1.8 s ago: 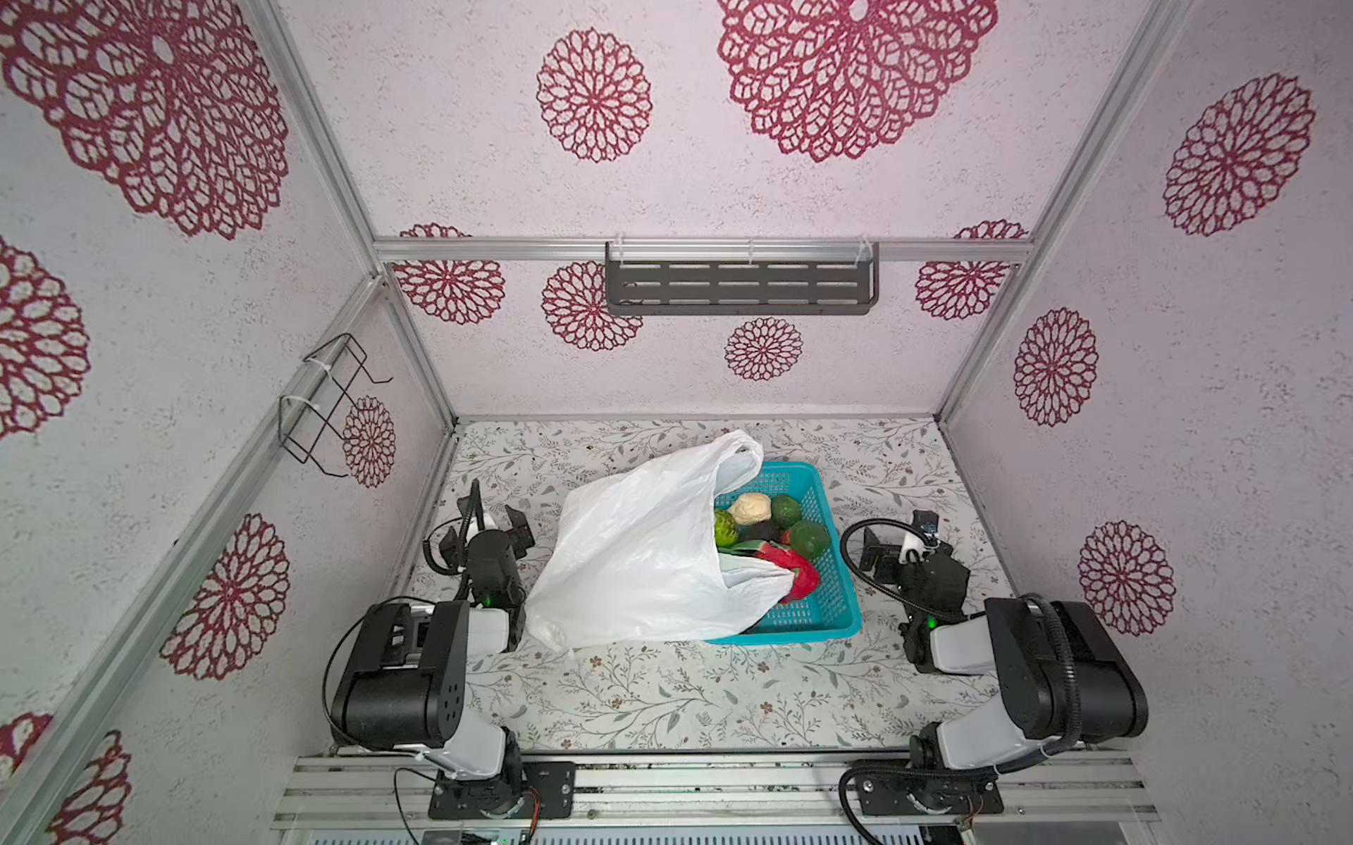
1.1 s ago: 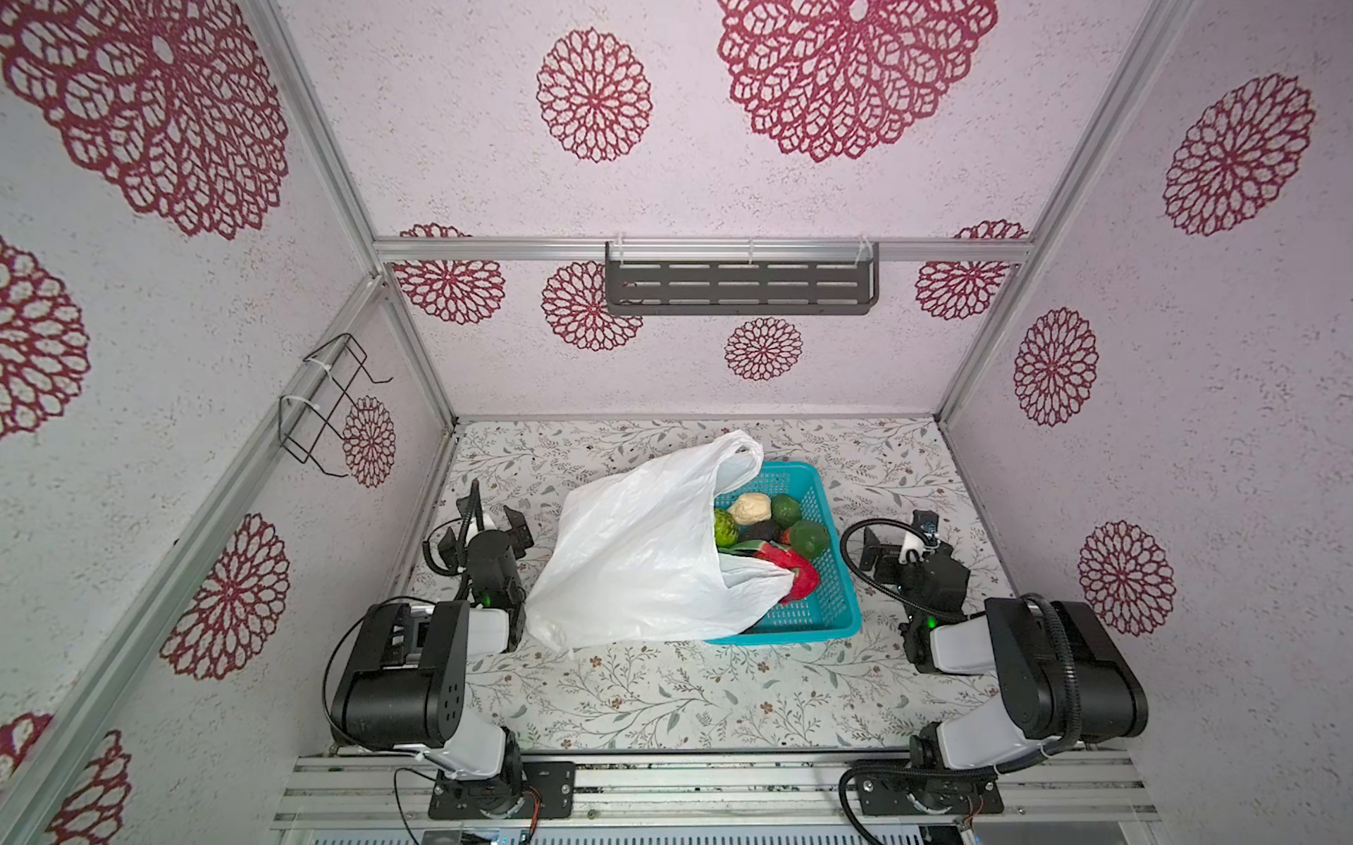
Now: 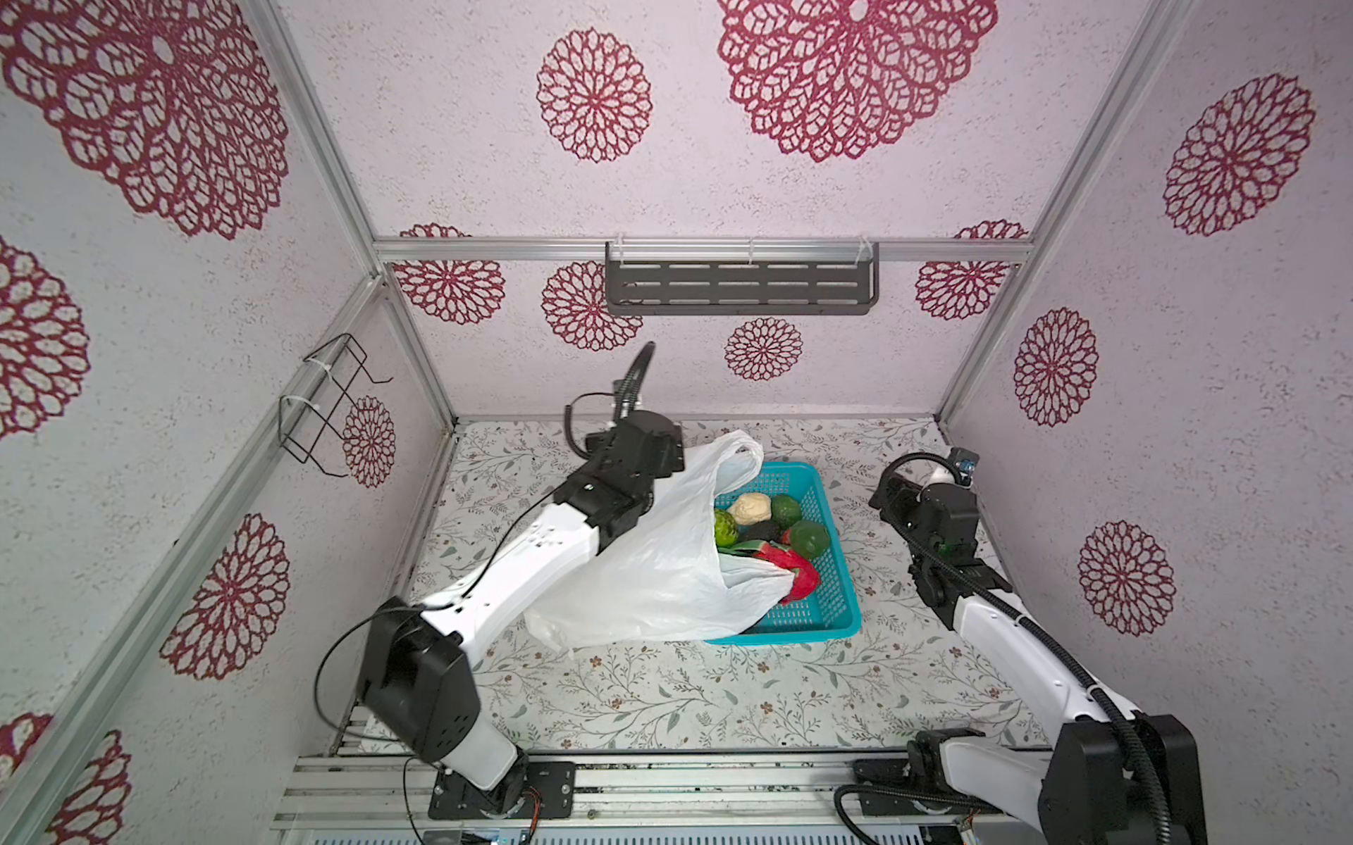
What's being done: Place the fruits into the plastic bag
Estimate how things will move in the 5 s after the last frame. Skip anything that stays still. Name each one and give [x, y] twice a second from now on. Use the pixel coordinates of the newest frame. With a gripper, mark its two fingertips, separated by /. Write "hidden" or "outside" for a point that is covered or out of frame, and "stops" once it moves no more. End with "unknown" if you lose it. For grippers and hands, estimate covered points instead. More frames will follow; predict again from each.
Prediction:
white plastic bag: [645, 558] [645, 558] [645, 558] [641, 551] [632, 541] [637, 542] [639, 544] [649, 538] [655, 532] [646, 535] [643, 537]
robot's left gripper: [609, 437]/[666, 430] [676, 477]/[723, 478] [675, 481]/[710, 483] [686, 473]/[688, 473] [663, 446]/[664, 446] [674, 450]/[675, 450] [675, 448]/[675, 447] [630, 449]/[630, 449] [617, 443]/[618, 443] [625, 443]/[626, 443] [630, 442]/[630, 442]
robot's right gripper: [886, 472]/[934, 493] [881, 504]/[929, 523] [877, 504]/[924, 522] [847, 510]/[891, 523] [796, 515]/[840, 519] [758, 514]/[798, 508] [690, 494]/[708, 487] [717, 481]/[718, 481] [739, 481]/[770, 478] [790, 505]/[834, 506] [786, 531]/[829, 531]

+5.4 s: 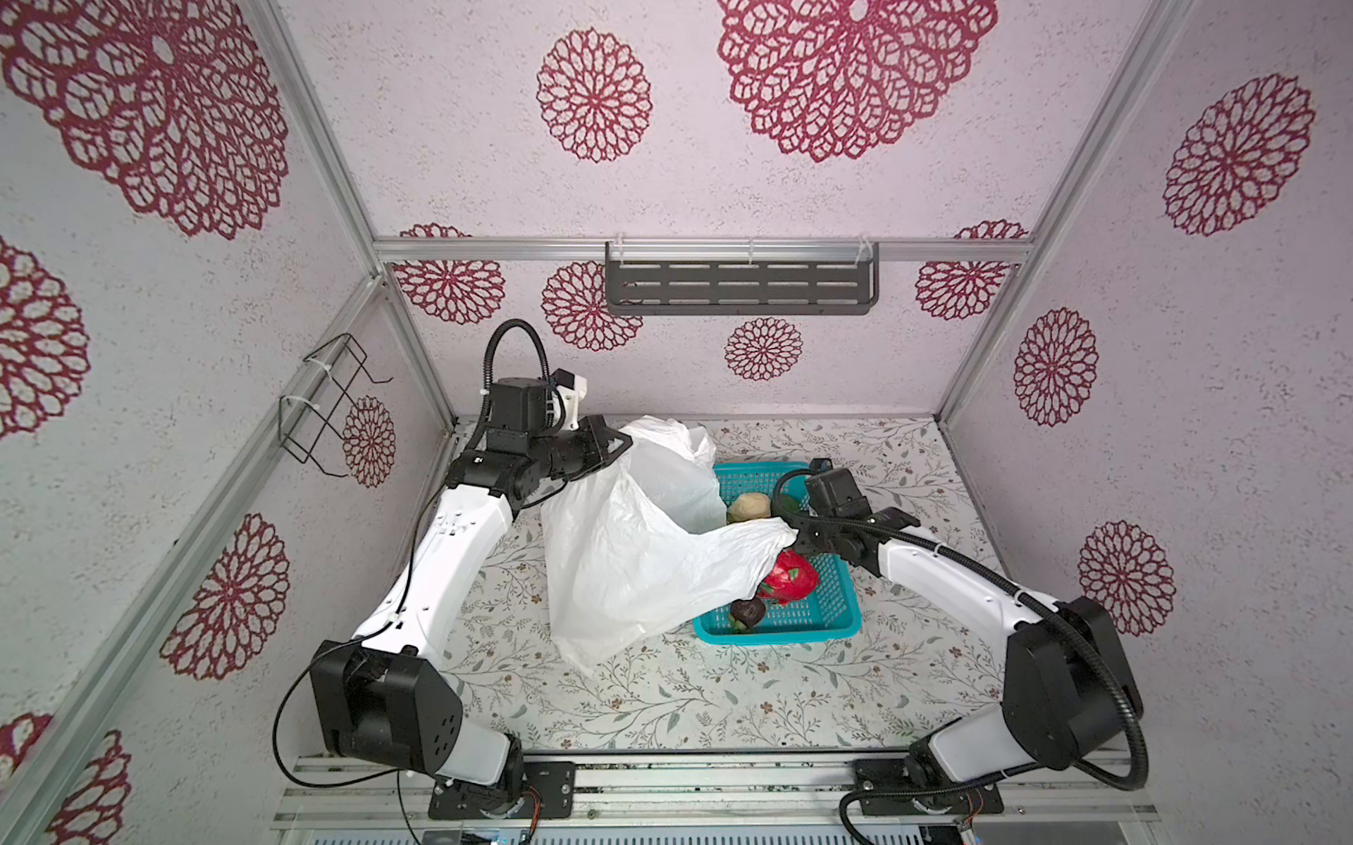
round green fruit: [808, 539] [755, 503] [689, 530] hidden hidden hidden hidden hidden hidden hidden hidden
robot's right gripper: [796, 529]/[817, 528] [749, 497]/[766, 491] [645, 535]/[657, 526] [633, 555]/[654, 541] [660, 536]/[690, 518] [757, 525]/[801, 518] [755, 558]/[802, 555] [747, 563]/[793, 559] [742, 578]/[789, 562] [739, 577]/[784, 557] [732, 574]/[772, 559]

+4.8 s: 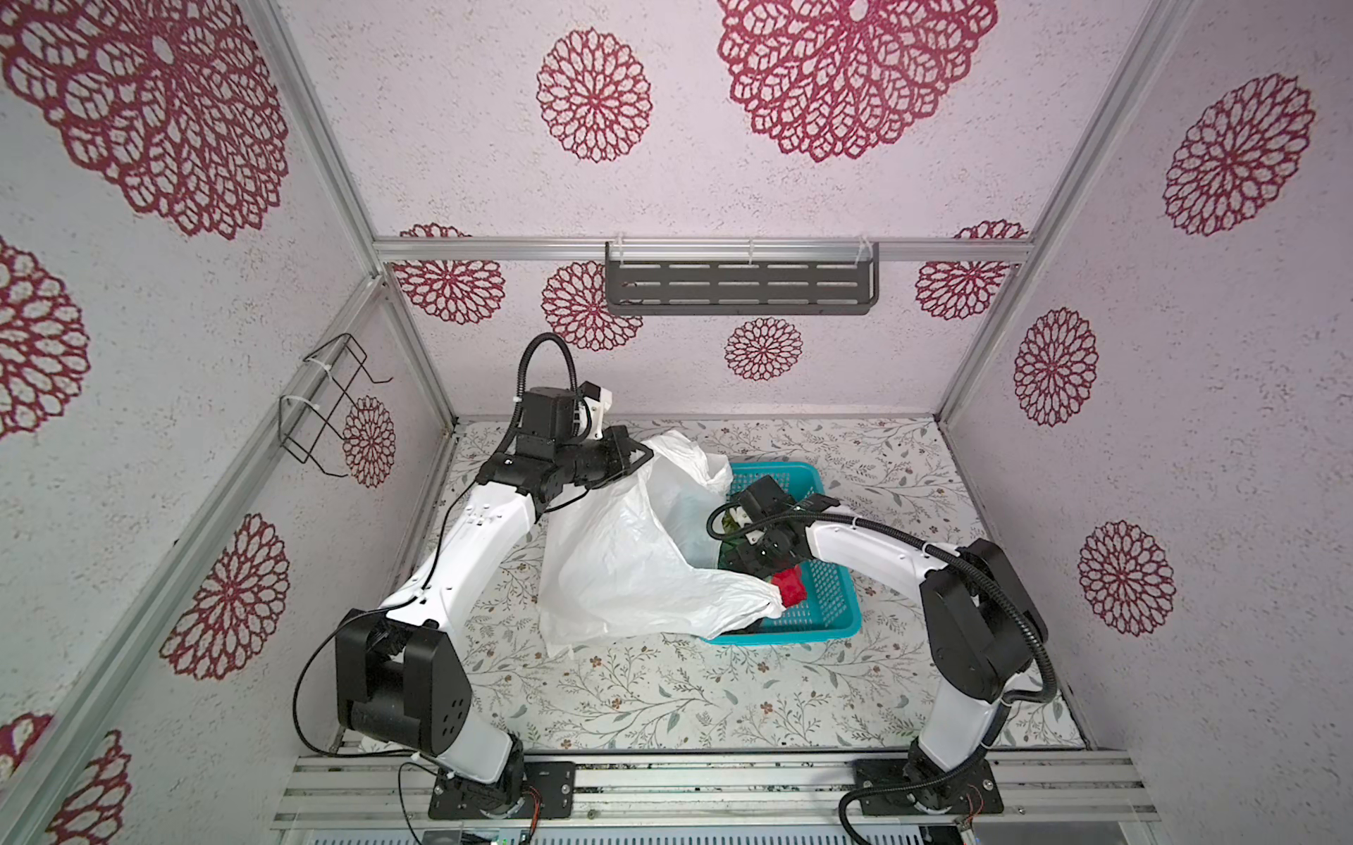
red dragon fruit: [772, 577] [769, 583] [776, 572] [776, 576] [769, 570] [765, 556] [776, 538] [777, 539] [756, 555] [691, 499] [670, 513]
robot's right gripper: [735, 579]/[779, 559] [739, 575]/[778, 564] [777, 522]/[800, 520] [757, 569]/[803, 561] [745, 575]/[790, 566] [738, 568]/[779, 561] [772, 534]/[814, 534] [777, 549]/[817, 541] [738, 572]/[772, 554] [678, 504]/[712, 492] [638, 516]/[669, 503]

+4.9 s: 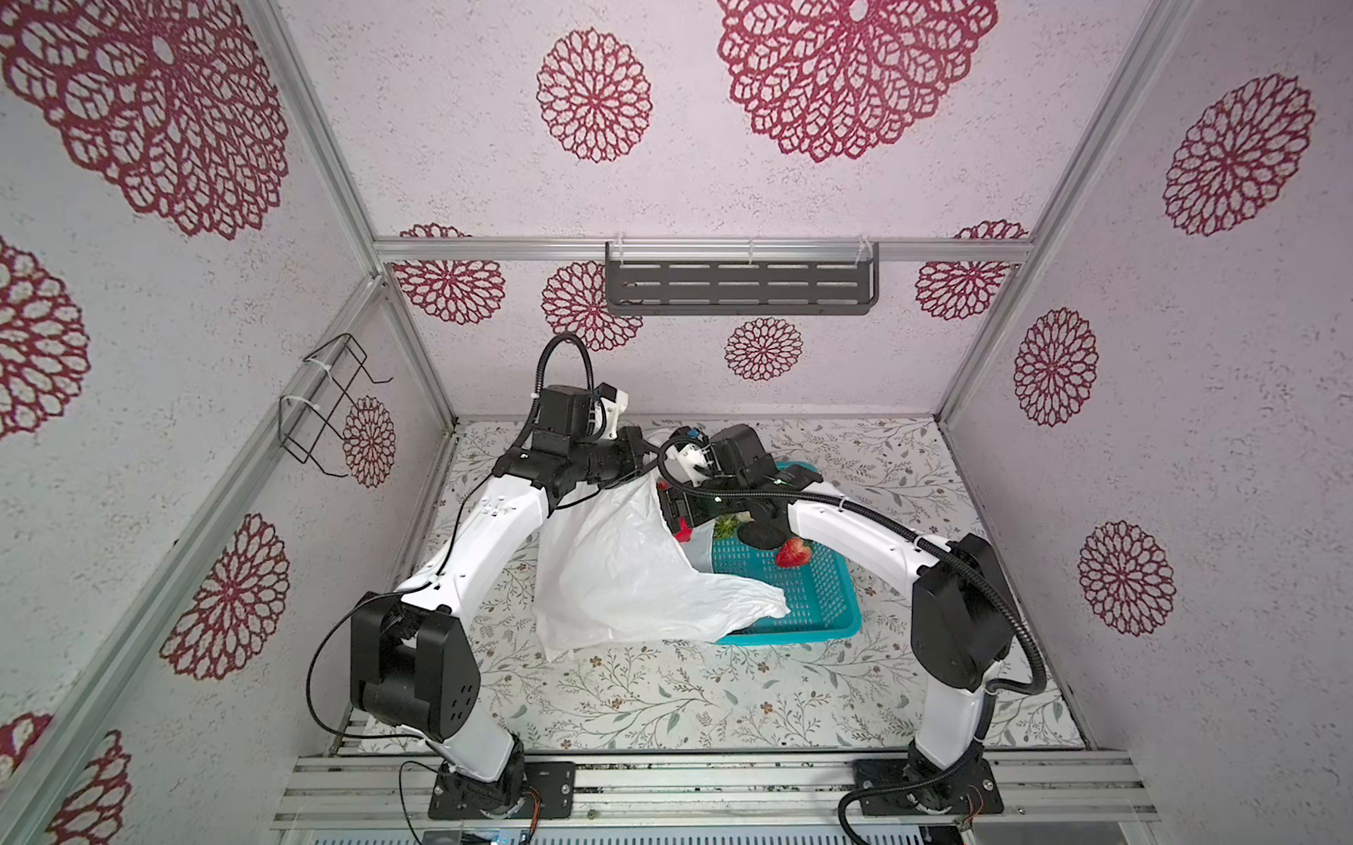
white plastic bag: [632, 560] [630, 560] [670, 537] [678, 541] stops
teal plastic basket: [776, 553] [776, 552] [820, 553] [830, 553] stops
black avocado: [759, 532] [759, 532] hidden hidden hidden hidden [820, 534] stops
red strawberry: [793, 551] [793, 551] [839, 556] hidden hidden hidden [852, 560] [852, 561] [845, 579] stops
bumpy light green fruit: [721, 522] hidden hidden hidden hidden hidden [784, 518] [784, 518] [784, 517] [782, 510] [780, 505]
robot's right gripper: [640, 516]/[673, 503] [635, 541]/[666, 528] [684, 529]/[725, 517] [673, 549]/[711, 536] [678, 548]/[719, 532] [688, 531]/[730, 516] [808, 515]/[856, 526] [817, 529]/[866, 544] [797, 543]/[840, 555] [809, 547]/[833, 554] [809, 527]/[852, 539]

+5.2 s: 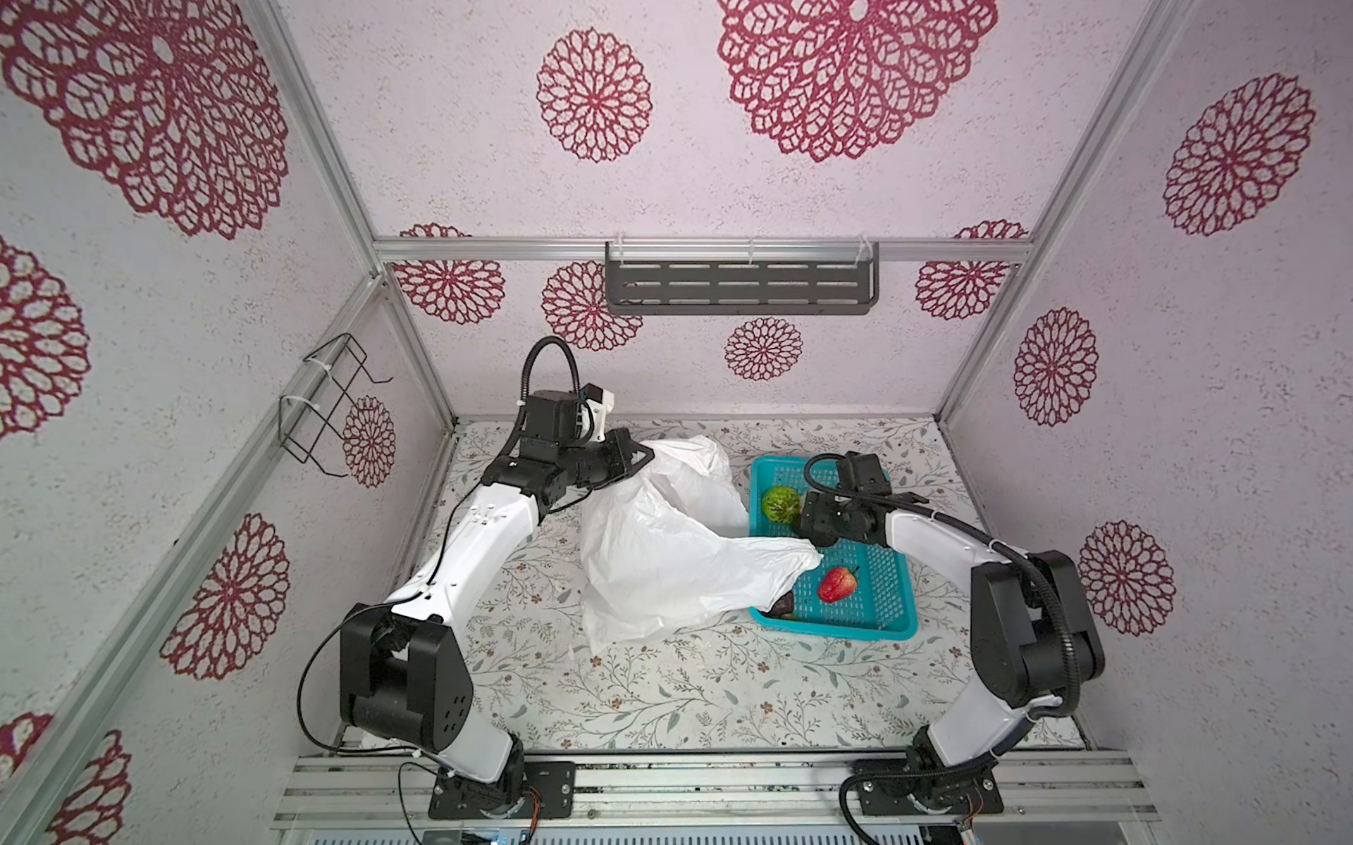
black avocado: [816, 528] [816, 528] [816, 528] [812, 526] [807, 522] [771, 513] hidden hidden hidden hidden hidden
red strawberry: [837, 583] [837, 583] [837, 583] [834, 579] [830, 572] [829, 570] [829, 570] [829, 570] [829, 570] [828, 570] [813, 561]
robot's right gripper: [805, 514]/[848, 524] [792, 524]/[830, 531] [780, 542]/[821, 547] [783, 537]/[822, 541] [790, 536]/[815, 537] [788, 503]/[812, 503] [675, 565]/[692, 554] [682, 547]/[719, 525] [791, 538]/[842, 540] [806, 563]/[855, 572] [813, 558]/[835, 562]

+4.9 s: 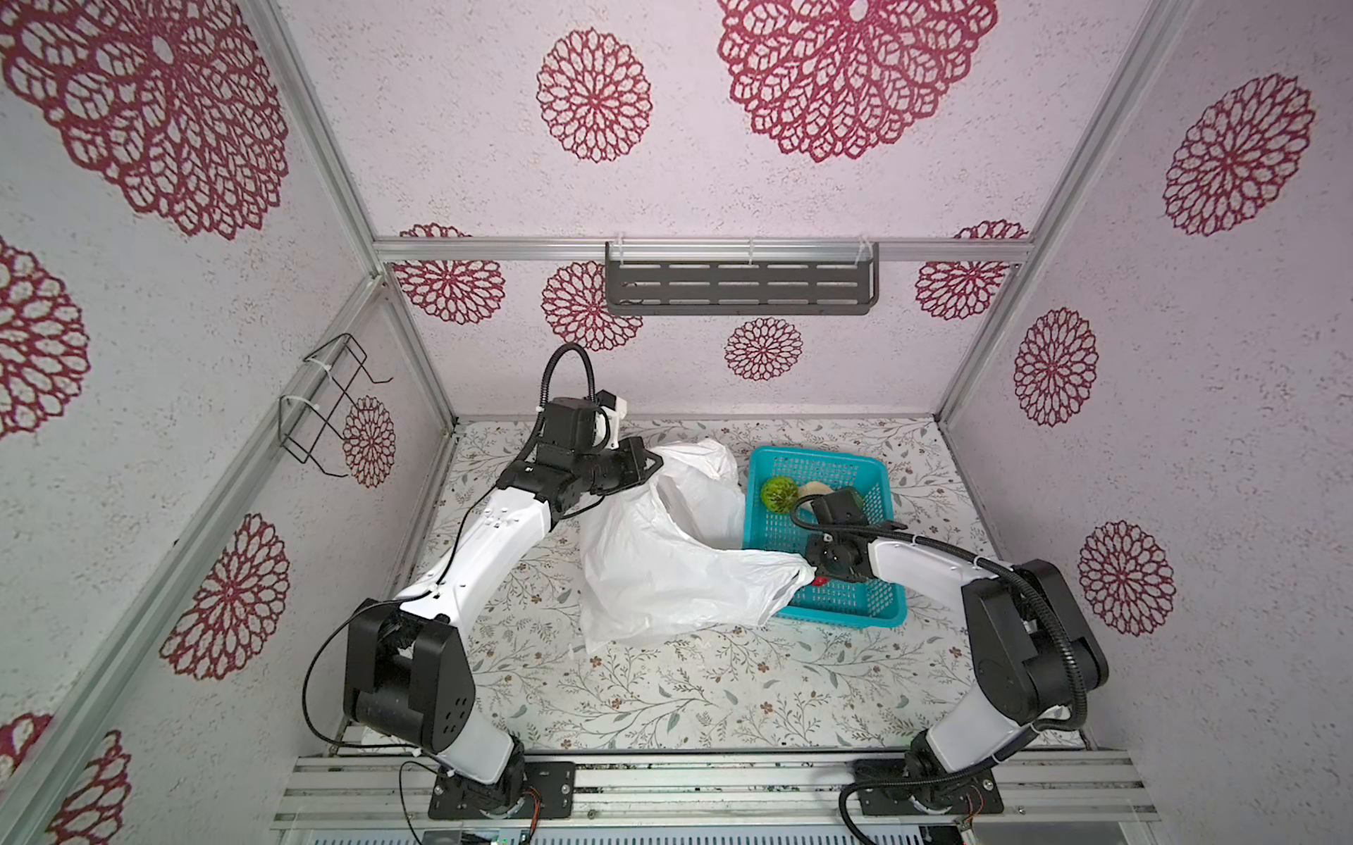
red strawberry: [825, 570] [766, 522] hidden hidden hidden hidden hidden hidden hidden hidden hidden
cream pear: [816, 496] hidden [816, 496] [816, 496] [816, 496] [816, 496] [816, 497] [816, 502] [808, 501] [776, 484] hidden
robot's right gripper: [814, 561]/[835, 565] [771, 505]/[791, 505] [659, 558]/[679, 544] [688, 538]/[727, 515] [808, 503]/[857, 510] [806, 497]/[853, 512] [795, 487]/[839, 502] [802, 484]/[834, 496] [810, 500]/[830, 507] [747, 493]/[764, 492] [646, 562]/[669, 548]

